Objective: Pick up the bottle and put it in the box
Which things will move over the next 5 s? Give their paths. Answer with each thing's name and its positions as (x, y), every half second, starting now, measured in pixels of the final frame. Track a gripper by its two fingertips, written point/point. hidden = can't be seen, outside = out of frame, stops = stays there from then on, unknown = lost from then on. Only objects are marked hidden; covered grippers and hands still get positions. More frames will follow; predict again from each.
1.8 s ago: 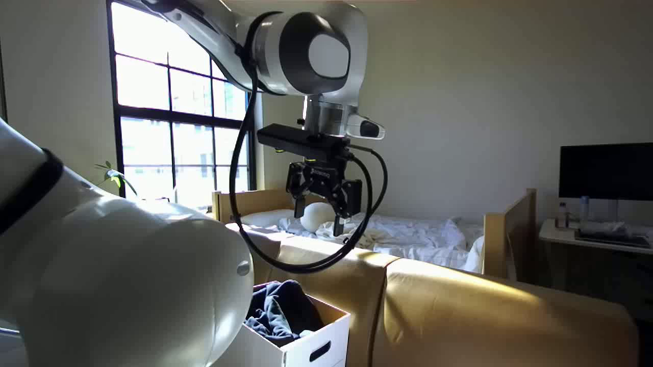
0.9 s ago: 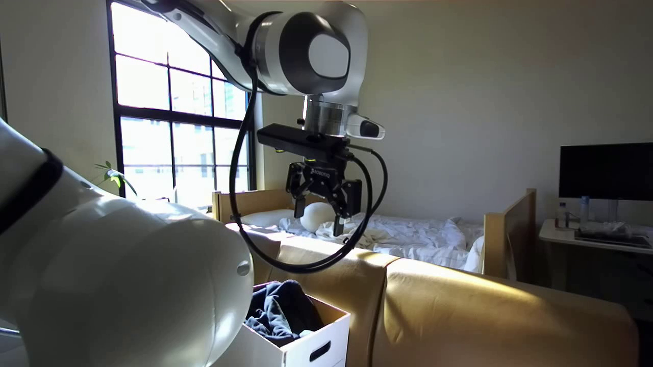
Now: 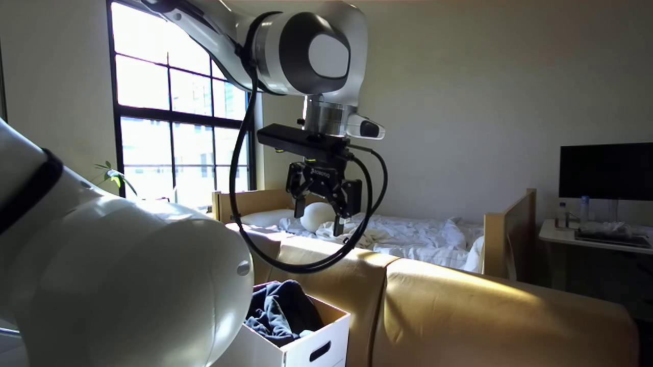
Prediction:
gripper: (337, 235)/(301, 219) (337, 235)/(301, 219) (337, 235)/(301, 219) (337, 235)/(301, 219) (342, 232)/(306, 216) (426, 213)/(373, 195) (573, 197)/(497, 195) outside outside/(617, 231) outside/(601, 239) outside

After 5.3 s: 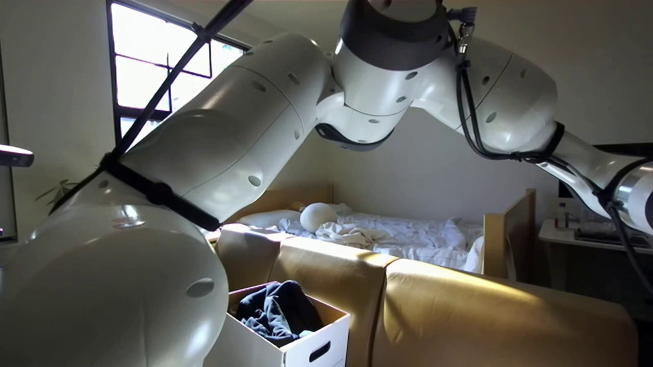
clear water bottle with blue cap: hidden hidden hidden hidden hidden hidden hidden (523, 309) (468, 308) (388, 312) (356, 315)
gripper: outside outside outside outside outside outside outside (614, 300)/(588, 293) (478, 266)/(462, 261) (400, 287)/(387, 284) (355, 287)/(344, 285)

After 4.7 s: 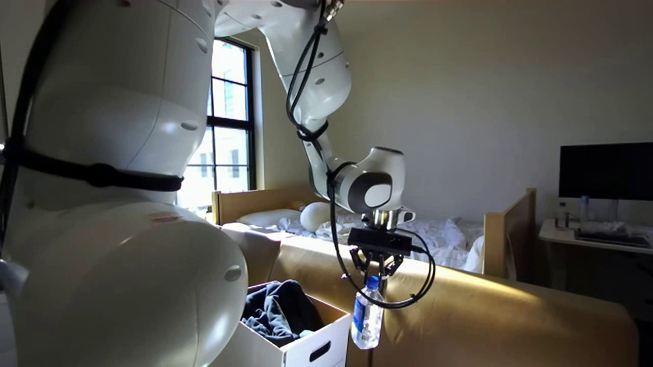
clear water bottle with blue cap: (367, 314) (351, 315) (337, 302) (321, 293) (299, 307) (298, 324) (293, 337) (290, 349) hidden hidden hidden
gripper: (379, 286)/(367, 283) (358, 287)/(347, 286) (341, 278)/(331, 278) (325, 260)/(315, 261) (304, 278)/(295, 278) (312, 304)/(303, 302) (295, 309)/(285, 307) (297, 325)/(287, 324) (312, 310)/(293, 306) (323, 291)/(299, 285) (330, 273)/(306, 267)

